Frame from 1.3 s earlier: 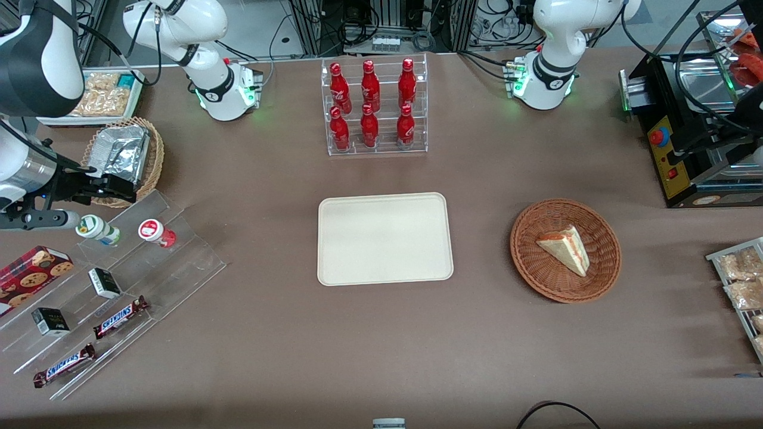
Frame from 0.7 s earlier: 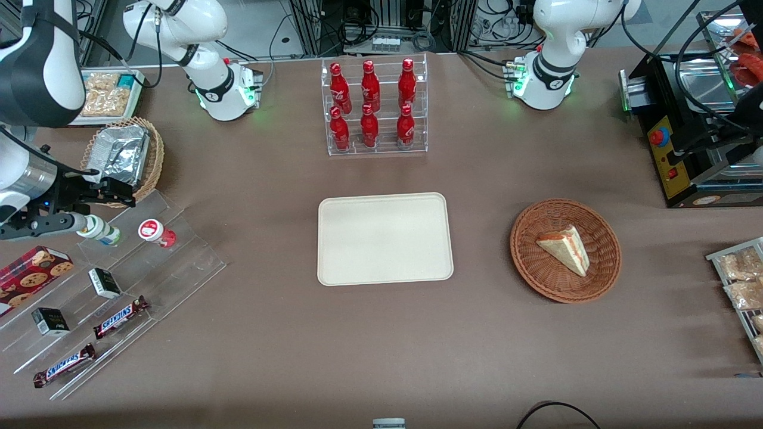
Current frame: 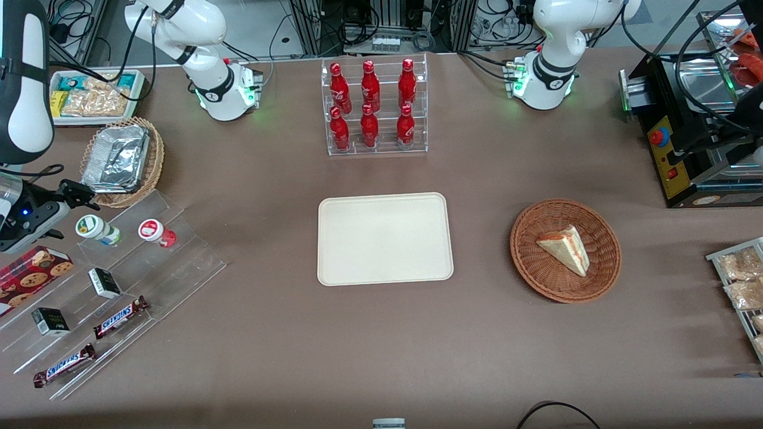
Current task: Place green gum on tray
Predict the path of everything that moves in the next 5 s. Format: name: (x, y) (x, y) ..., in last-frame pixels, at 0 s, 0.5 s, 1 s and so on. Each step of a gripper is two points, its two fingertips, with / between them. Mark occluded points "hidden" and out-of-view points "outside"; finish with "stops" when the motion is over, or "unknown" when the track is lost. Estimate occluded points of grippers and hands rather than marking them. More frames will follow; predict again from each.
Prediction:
gripper: (64, 234)/(97, 209) (68, 235)/(101, 211) (71, 236)/(104, 212) (82, 234)/(106, 216) (82, 235)/(102, 219) (115, 235)/(137, 219) (185, 230)/(207, 219) (258, 226)/(280, 220) (317, 227)/(338, 224) (353, 231)/(373, 230) (367, 232)/(387, 232)

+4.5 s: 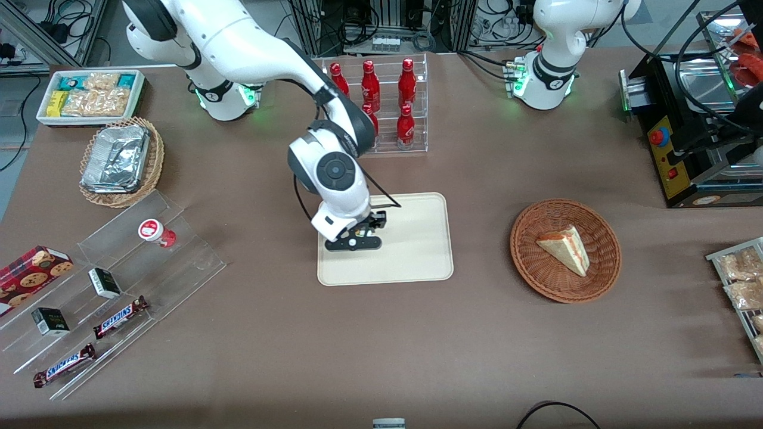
gripper: (352, 231)/(372, 230) (367, 232)/(387, 232) (371, 234)/(390, 233) (364, 236)/(394, 235) (363, 237)/(395, 236) (358, 238)/(390, 236) (319, 231)/(354, 225) (274, 223)/(312, 213) (209, 237)/(250, 226) (152, 237)/(193, 228) (100, 220)/(143, 213)

